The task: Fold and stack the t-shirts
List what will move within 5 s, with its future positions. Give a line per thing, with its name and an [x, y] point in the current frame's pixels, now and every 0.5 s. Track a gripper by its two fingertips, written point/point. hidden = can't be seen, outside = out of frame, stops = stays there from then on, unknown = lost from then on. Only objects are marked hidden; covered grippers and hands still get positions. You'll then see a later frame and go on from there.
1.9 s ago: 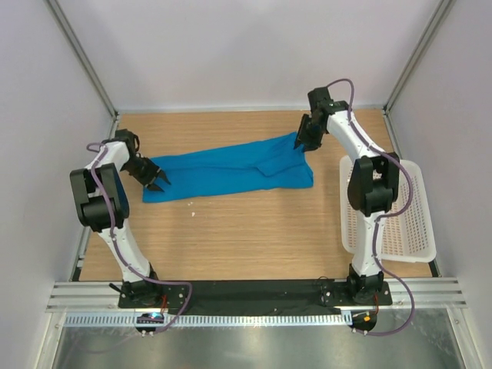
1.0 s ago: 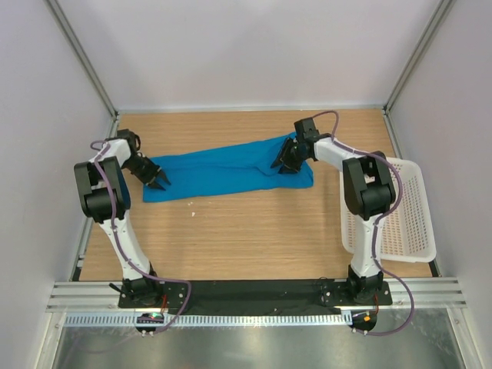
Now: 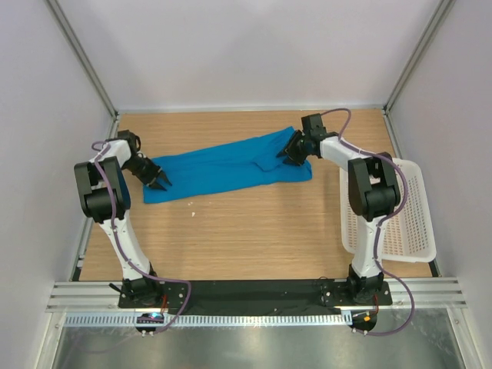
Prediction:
robot's left gripper: [167, 189]/[171, 185] [168, 190]/[171, 186] [168, 190]/[171, 186] [168, 190]/[171, 186] [168, 190]/[171, 186] [168, 190]/[171, 186] [168, 190]/[171, 186] [164, 191]/[169, 186] [164, 192]/[169, 187] [167, 202]/[174, 195] [153, 175]/[163, 166]
robot's right gripper: [277, 156]/[283, 161] [277, 156]/[282, 162] [276, 157]/[281, 163] [276, 160]/[281, 166] [276, 162]/[280, 167] [277, 160]/[277, 160] [260, 127]/[263, 133] [279, 138]/[286, 143] [296, 175]/[298, 175] [301, 153]/[307, 154] [231, 155]/[242, 153]

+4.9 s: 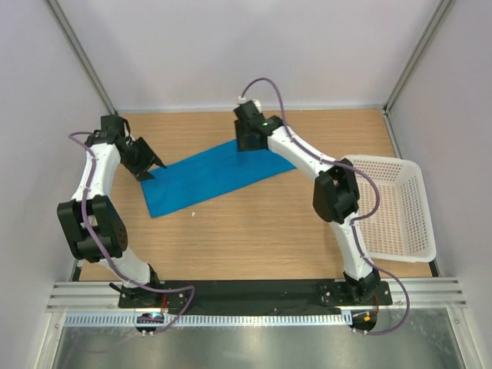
blue t-shirt: [231, 165] [231, 165] [246, 184] [258, 196] [255, 196] [247, 192] [246, 191] [245, 190] [245, 187] [247, 188] [245, 195]
robot's left gripper: [155, 176]/[164, 167] [153, 181]/[162, 171] [156, 184]/[165, 174] [163, 185]/[172, 175] [171, 202]/[179, 194] [187, 211]/[195, 206] [198, 209]/[204, 203] [197, 217]/[206, 210] [199, 227]/[208, 220] [206, 236]/[208, 234] [205, 262]/[213, 257]
robot's right gripper: [242, 148]/[254, 147] [215, 186]/[226, 183] [271, 217]/[283, 213] [289, 155]/[302, 157] [267, 149]/[279, 151] [242, 137]/[254, 139] [254, 151]/[266, 153] [252, 150]/[264, 151] [261, 168]/[278, 168] [276, 236]/[292, 238] [276, 247]/[291, 251]

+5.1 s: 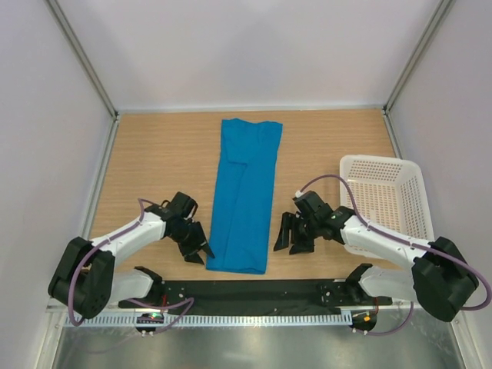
blue t-shirt: [245, 196] [245, 196] [245, 196] [245, 196] [245, 197] [247, 200] [247, 201] [247, 201] [248, 202] [249, 193] [250, 177]
robot's left gripper: [204, 262]/[213, 256] [203, 257]/[211, 251] [202, 260]/[211, 255] [203, 263]/[211, 258] [207, 262]/[208, 262] [208, 262]/[208, 262] [205, 263]/[217, 255] [209, 267]/[220, 261] [214, 274]/[218, 272] [220, 262]/[220, 262] [232, 199]/[232, 199]
robot's right gripper: [275, 249]/[289, 252] [254, 254]/[268, 253] [253, 265]/[267, 262] [257, 268]/[269, 266] [264, 268]/[265, 268] [274, 274]/[279, 275] [271, 267]/[279, 267] [271, 272]/[279, 272] [270, 273]/[274, 273] [279, 260]/[279, 260] [282, 204]/[282, 204]

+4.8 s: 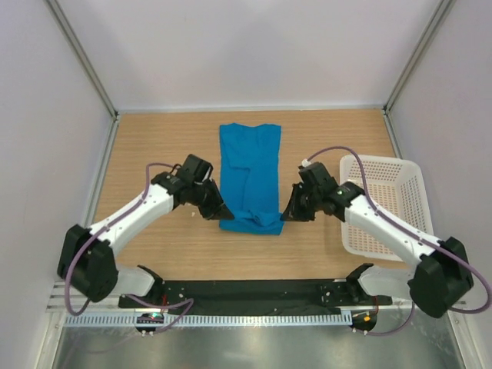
blue t-shirt: [250, 179] [249, 172] [249, 171] [250, 170] [251, 170] [250, 169] [250, 168] [245, 166] [241, 164] stops
robot's left gripper: [232, 217]/[232, 217] [230, 179]/[230, 179] [230, 175]/[230, 175] [227, 173]/[232, 168] [218, 177]/[225, 173] [233, 197]/[237, 195] [239, 175]/[244, 172] [229, 172]/[233, 169] [221, 172]/[230, 165] [205, 198]/[218, 192] [206, 209]/[214, 204]
robot's right gripper: [283, 218]/[283, 218] [278, 179]/[278, 179] [275, 175]/[275, 175] [277, 167]/[280, 169] [271, 172]/[276, 173] [267, 169]/[267, 170] [270, 166]/[271, 167] [277, 162]/[278, 162] [282, 172]/[288, 174] [281, 193]/[289, 196] [280, 205]/[287, 208]

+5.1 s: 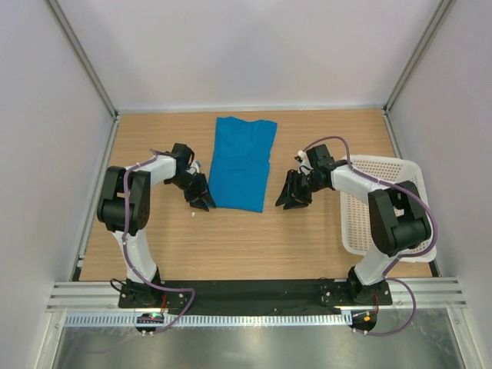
blue t-shirt: [241, 164] [241, 164] [241, 164] [241, 164] [243, 167] [244, 168] [244, 173] [242, 187] [248, 213] [247, 210] [246, 202]
robot's left gripper: [209, 210]/[215, 206] [216, 220]/[224, 216] [211, 203]/[220, 198] [206, 209]/[214, 204] [205, 219]/[216, 211] [213, 216]/[221, 208] [219, 212]/[219, 212] [218, 233]/[218, 233] [219, 260]/[219, 260] [220, 243]/[221, 243] [217, 199]/[217, 199]
robot's right gripper: [277, 205]/[284, 208] [268, 207]/[276, 212] [263, 210]/[269, 216] [262, 208]/[263, 210] [268, 211]/[268, 211] [271, 213]/[271, 213] [272, 213]/[272, 213] [280, 224]/[280, 224] [289, 255]/[289, 255] [286, 245]/[286, 245] [277, 198]/[277, 198]

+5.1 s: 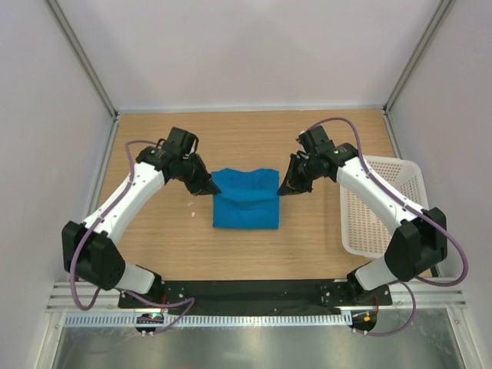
blue t-shirt: [245, 199] [245, 197] [244, 194] [245, 192] [246, 190] [246, 189] [246, 189] [246, 189] [246, 189] [247, 187] [249, 184]
robot's left gripper: [219, 192]/[219, 191] [222, 172]/[222, 172] [223, 168]/[224, 168] [222, 165]/[223, 164] [215, 164]/[220, 160] [243, 164]/[244, 163] [248, 168]/[250, 166] [245, 170]/[247, 168] [238, 169]/[240, 167] [236, 167]/[238, 165] [231, 159]/[236, 153]
robot's right gripper: [279, 194]/[279, 194] [276, 180]/[276, 180] [273, 172]/[273, 172] [274, 167]/[274, 167] [280, 154]/[285, 157] [264, 164]/[264, 164] [264, 162]/[264, 162] [268, 155]/[268, 155] [260, 167]/[260, 167] [262, 165]/[262, 165] [276, 156]/[282, 159]

